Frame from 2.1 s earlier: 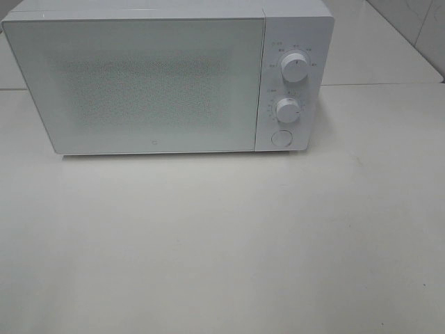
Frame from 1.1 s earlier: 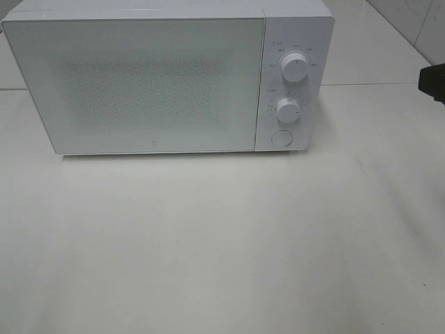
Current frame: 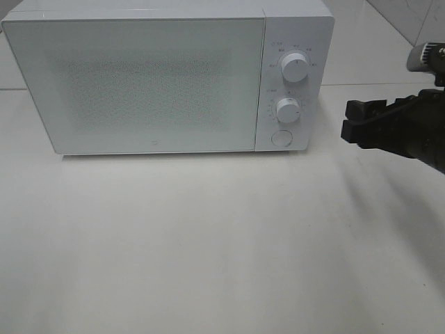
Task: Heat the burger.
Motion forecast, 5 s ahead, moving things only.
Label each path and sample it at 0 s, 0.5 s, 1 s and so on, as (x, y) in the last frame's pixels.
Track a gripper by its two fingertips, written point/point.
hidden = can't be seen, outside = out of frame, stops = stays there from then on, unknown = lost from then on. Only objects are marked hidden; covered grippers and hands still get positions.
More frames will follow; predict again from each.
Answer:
black robot gripper: (350, 105)/(357, 104) (316, 125)/(322, 124) (297, 137)/(303, 136) (298, 142)/(302, 144) (300, 147)/(301, 152) (294, 154)/(295, 159) (288, 161)/(289, 167) (281, 147)/(282, 153) (280, 138)/(281, 143) (279, 132)/(279, 138) (280, 133)/(281, 138)

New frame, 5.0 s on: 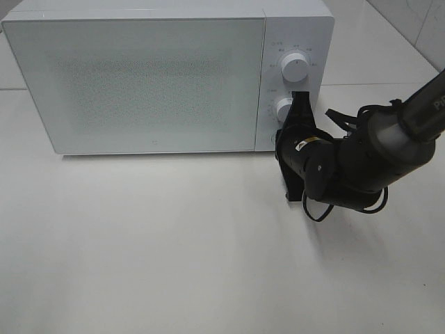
white microwave door: (143, 87) (143, 87) (143, 87) (136, 94) (106, 130) (63, 157) (39, 166) stops
black robot gripper: (280, 133)/(281, 138) (280, 133)/(281, 139) (280, 134)/(280, 139) (279, 134)/(280, 139) (278, 135)/(279, 140) (278, 135)/(279, 140) (272, 131)/(273, 137) (264, 139)/(266, 144) (259, 176)/(262, 181) (267, 186)/(270, 194) (284, 178)/(287, 188)

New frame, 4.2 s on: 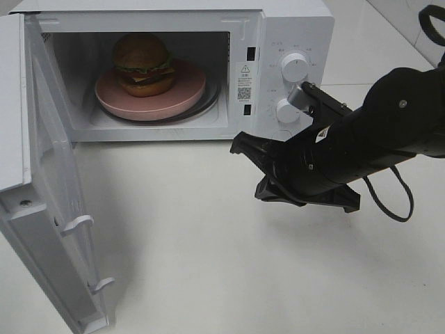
black robot gripper: (257, 191)/(260, 197) (274, 183)/(277, 191) (291, 174)/(294, 186) (299, 163)/(300, 179) (293, 148)/(292, 171) (280, 130)/(278, 162) (242, 109)/(243, 149) (205, 98)/(207, 137) (181, 96)/(183, 136) (170, 97)/(172, 133) (167, 103)/(169, 130)

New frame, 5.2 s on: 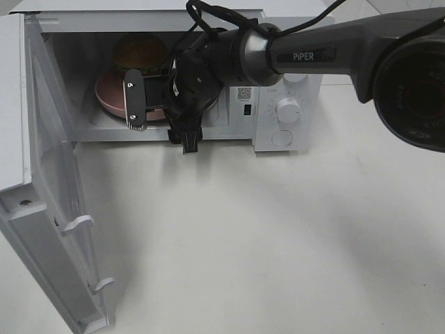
pink plate: (150, 89) (155, 91) (161, 93) (158, 102) (157, 104) (163, 109) (178, 123) (206, 139) (237, 153) (274, 169) (323, 185)
burger: (143, 65) (153, 64) (163, 64) (158, 70) (155, 72) (163, 77) (178, 89) (205, 101) (237, 111) (275, 123) (322, 134)
black robot gripper: (167, 106)/(169, 128) (167, 112)/(169, 127) (167, 117)/(169, 126) (170, 126)/(172, 132) (177, 129)/(180, 135) (189, 136)/(191, 142) (210, 151)/(212, 157) (246, 169)/(248, 176) (285, 190)/(287, 197) (328, 212)/(331, 219) (382, 231)/(384, 240)

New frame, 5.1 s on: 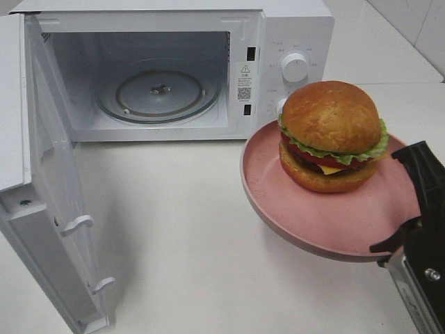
pink plate: (334, 188) (391, 189) (444, 177) (444, 192) hidden hidden hidden hidden hidden (444, 250) (444, 250)
burger: (332, 136) (393, 138) (444, 131) hidden hidden hidden hidden hidden hidden hidden hidden
black robot gripper: (394, 235)/(396, 244) (444, 239)/(444, 248) outside (444, 233)/(444, 241) (444, 229)/(444, 237) (444, 223)/(444, 230) (444, 224)/(444, 232) (444, 233)/(443, 240) (440, 242)/(438, 249) (437, 250)/(432, 257) (444, 239)/(414, 275)

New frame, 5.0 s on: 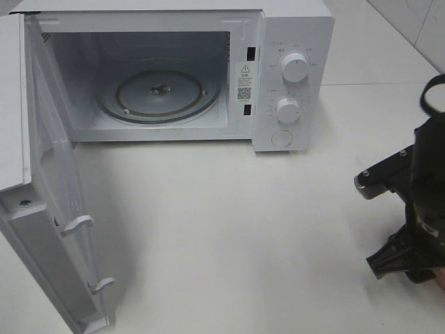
black robot gripper: (444, 239)/(414, 275) (444, 223)/(400, 257) (444, 233)/(424, 259) outside outside outside outside outside outside outside outside

